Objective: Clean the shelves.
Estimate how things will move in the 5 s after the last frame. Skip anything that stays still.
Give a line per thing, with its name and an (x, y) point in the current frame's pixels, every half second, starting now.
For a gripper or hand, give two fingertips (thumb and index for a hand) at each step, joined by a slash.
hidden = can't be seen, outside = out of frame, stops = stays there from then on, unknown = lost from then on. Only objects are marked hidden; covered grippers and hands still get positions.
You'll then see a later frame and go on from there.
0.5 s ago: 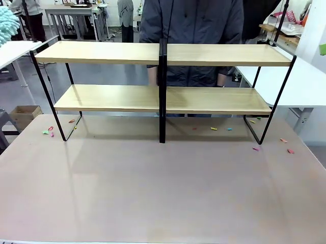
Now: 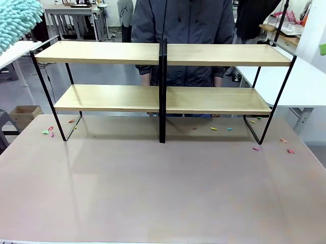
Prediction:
turquoise fluffy duster: (14, 21) (22, 29) (29, 37) (42, 52) (48, 140) (52, 173) (64, 169) (64, 170) (66, 174) (68, 179) (69, 181)
turquoise fluffy duster: hidden hidden hidden (176, 75) (178, 110) (206, 113) (236, 110) (224, 103) (202, 107) (179, 111) (164, 113)
yellow paper scrap: (214, 129) (214, 129) (214, 129) (214, 129) (214, 129) (215, 129) hidden (257, 128) stops
blue paper scrap: (230, 129) (230, 129) (230, 129) (230, 129) (230, 129) (230, 129) hidden (255, 118) stops
left gripper: outside outside outside outside outside (4, 178)/(3, 168) (22, 176)/(20, 167) (24, 169)/(23, 162) (26, 143)/(26, 147) (28, 118)/(29, 132) (29, 103)/(31, 123)
right gripper: (320, 50)/(325, 69) (319, 48)/(325, 67) (319, 46)/(325, 65) (317, 46)/(325, 65) (308, 87)/(309, 106) (307, 113)/(311, 137) (308, 106)/(313, 130) (311, 105)/(315, 129) (316, 97)/(316, 123) (322, 88)/(318, 117) (325, 82)/(318, 113)
hand on the left: (154, 110)/(151, 115) (157, 88)/(154, 92) (161, 65)/(157, 69) (170, 45)/(165, 51) (189, 87)/(182, 90) (211, 87)/(206, 92) (223, 86)/(219, 90) (210, 84)/(207, 89) (189, 91)/(186, 97) (168, 99)/(164, 105) (154, 107)/(151, 112)
hand on the right: (213, 111)/(215, 116) (217, 108)/(220, 114) (222, 105)/(224, 111) (227, 102)/(229, 108) (230, 98)/(232, 104) (229, 98)/(231, 104) (227, 98)/(229, 105) (225, 100)/(226, 107) (221, 103)/(222, 109) (217, 106)/(218, 112) (214, 109)/(215, 115)

